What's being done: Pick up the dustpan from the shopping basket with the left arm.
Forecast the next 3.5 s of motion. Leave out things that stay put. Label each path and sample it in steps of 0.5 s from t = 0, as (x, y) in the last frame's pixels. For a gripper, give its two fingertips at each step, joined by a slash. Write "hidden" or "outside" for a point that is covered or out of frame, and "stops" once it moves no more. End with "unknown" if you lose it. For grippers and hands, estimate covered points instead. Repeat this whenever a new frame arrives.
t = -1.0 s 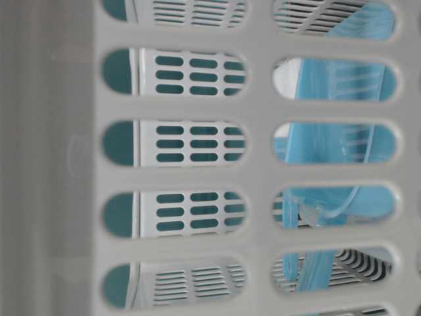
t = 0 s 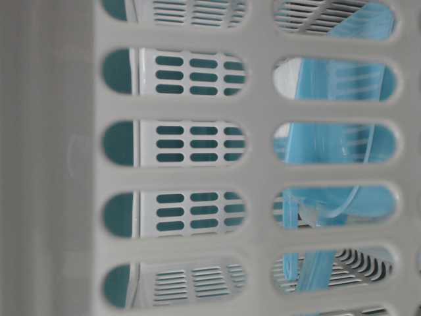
black robot gripper: outside (226, 228)/(239, 265) (357, 243)/(368, 265) outside outside outside outside outside

